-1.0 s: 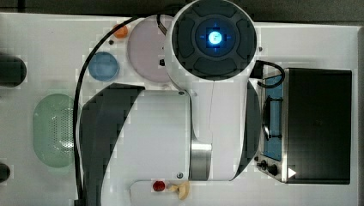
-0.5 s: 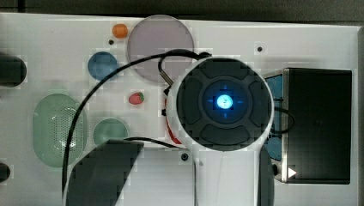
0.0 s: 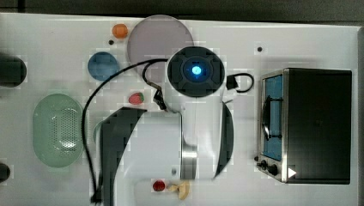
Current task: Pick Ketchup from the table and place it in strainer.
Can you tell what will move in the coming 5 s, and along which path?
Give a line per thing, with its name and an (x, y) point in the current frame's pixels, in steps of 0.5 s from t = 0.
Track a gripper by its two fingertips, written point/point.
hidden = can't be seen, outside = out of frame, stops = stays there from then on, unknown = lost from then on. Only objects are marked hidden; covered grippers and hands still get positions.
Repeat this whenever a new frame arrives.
red ketchup bottle: (174, 119) (174, 119) (174, 119) (174, 119) (174, 119) (172, 118) (160, 99) (127, 99) (79, 112) (44, 123) (62, 129)
gripper: (200, 120)/(169, 106) (197, 119)/(169, 120) (191, 117)/(165, 120) (191, 126)/(167, 128) (188, 127)/(170, 129) (187, 128)/(169, 129) (186, 113)/(163, 116) (141, 112)/(116, 114) (83, 135)/(60, 138) (50, 138)/(27, 138) (71, 145)/(44, 142)

